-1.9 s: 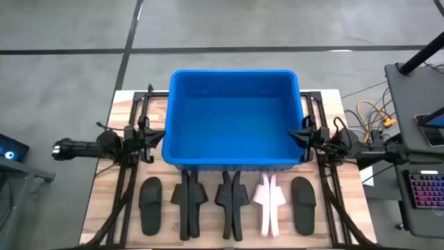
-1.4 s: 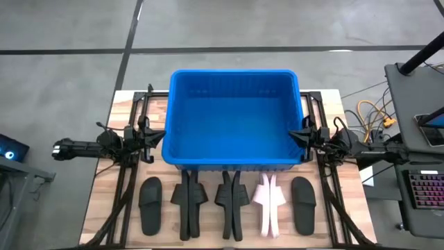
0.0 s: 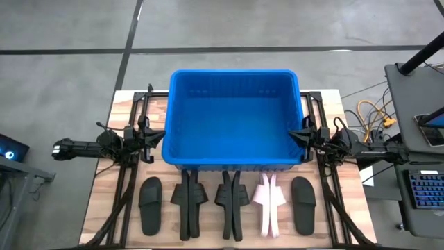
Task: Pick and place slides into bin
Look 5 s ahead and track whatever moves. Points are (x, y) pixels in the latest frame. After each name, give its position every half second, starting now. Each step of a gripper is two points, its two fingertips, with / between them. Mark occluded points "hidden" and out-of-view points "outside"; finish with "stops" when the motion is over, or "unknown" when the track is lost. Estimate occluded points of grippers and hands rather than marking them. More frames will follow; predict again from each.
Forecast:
robot's left gripper: (168, 134)/(168, 134) (168, 134)/(168, 134) (168, 134)/(168, 134) (166, 128)/(166, 128) (161, 128)/(161, 128) (146, 119)/(146, 123) (144, 114)/(142, 123) (147, 111)/(146, 119) stops
robot's right gripper: (287, 132)/(287, 132) (287, 132)/(287, 132) (287, 132)/(287, 132) (298, 127)/(298, 127) (305, 120)/(305, 120) (311, 115)/(310, 113) (293, 133)/(290, 127) (295, 155)/(294, 150) (303, 186)/(302, 181) (299, 204)/(299, 198) (307, 204)/(307, 199)

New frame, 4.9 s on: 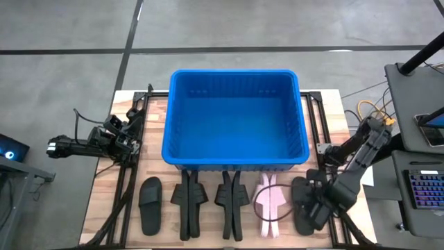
black slide sandal: (303, 206) (303, 206) (303, 206) (304, 206) (307, 209) (312, 209) (311, 190) (303, 158) (291, 136) (282, 124) (275, 112)
robot's right gripper: (307, 203)/(307, 197) (301, 207)/(302, 199) (302, 205)/(304, 196) (304, 196)/(305, 191) (310, 194)/(310, 194) (316, 196)/(316, 195) (300, 181)/(300, 181) (295, 135)/(295, 135) (284, 122)/(285, 121) (275, 113)/(275, 113) (276, 98)/(276, 98)

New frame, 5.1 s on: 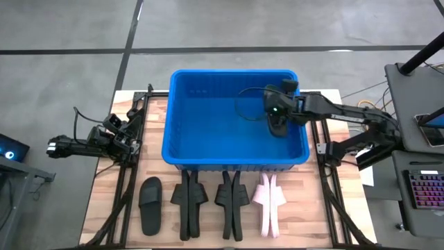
robot's right gripper: (275, 97)/(275, 97) (269, 99)/(269, 99) (271, 102)/(271, 102) (271, 101)/(271, 101) (271, 102)/(271, 98) (274, 105)/(274, 96) (271, 110)/(270, 99) (272, 110)/(272, 99) (278, 113)/(278, 103) (241, 109)/(242, 100) (258, 121)/(258, 108)

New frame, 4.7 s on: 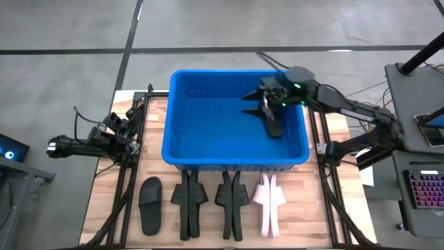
robot's left gripper: (148, 107)/(147, 113) (154, 110)/(153, 116) (157, 111)/(157, 117) (165, 110)/(165, 117) (180, 124)/(180, 132) (174, 164)/(173, 172) (159, 199)/(161, 209) (136, 202)/(140, 212) (143, 202)/(148, 211) (143, 202)/(148, 210) (138, 193)/(143, 200)
robot's right gripper: (242, 112)/(241, 100) (267, 130)/(266, 118) (282, 128)/(280, 118) (287, 127)/(287, 115) stops

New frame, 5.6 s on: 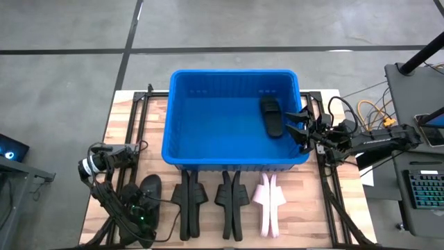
black slide sandal: (149, 204) (147, 211) (157, 202) (173, 182) (205, 157) (223, 149) (228, 140) (229, 130) (232, 132) (233, 131) (236, 129)
robot's left gripper: (139, 192)/(144, 198) (141, 197)/(141, 197) (140, 200)/(140, 200) (173, 166)/(173, 166) (200, 142)/(200, 142) (222, 134)/(222, 134) (224, 124)/(224, 124) (226, 117)/(226, 117) (227, 116)/(227, 116) (227, 116)/(227, 116) (233, 117)/(235, 120)
robot's right gripper: (285, 125)/(285, 115) (285, 125)/(285, 115) (285, 125)/(285, 115) (287, 121)/(286, 111) (277, 124)/(279, 114) (266, 144)/(263, 131) (256, 139)/(255, 127) (258, 111)/(262, 106) (253, 113)/(256, 108) (241, 112)/(245, 108) (246, 108)/(247, 108)

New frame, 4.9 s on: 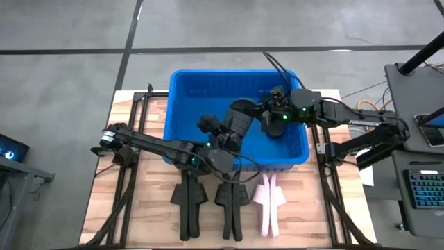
black slide sandal: (234, 131) (246, 127) (261, 133) (264, 136) (268, 138) (266, 128) (266, 127) (266, 128) (264, 122) (256, 111) (266, 113)
robot's left gripper: (232, 118)/(233, 119) (229, 112)/(236, 124) (235, 119)/(239, 134) (241, 118)/(243, 132) (246, 115)/(245, 126) (251, 135)/(247, 141) (255, 135)/(253, 139) (263, 134)/(262, 137) (261, 126)/(261, 127) (255, 115)/(256, 117) (265, 117)/(265, 118)
robot's right gripper: (245, 109)/(245, 108) (257, 103)/(257, 102) (267, 109)/(267, 109) (268, 112)/(268, 111) (270, 115)/(270, 115) (271, 102)/(271, 102) (272, 102)/(271, 102) (270, 103)/(269, 103) (270, 103)/(269, 102) (283, 97)/(281, 93) (303, 94)/(302, 89)

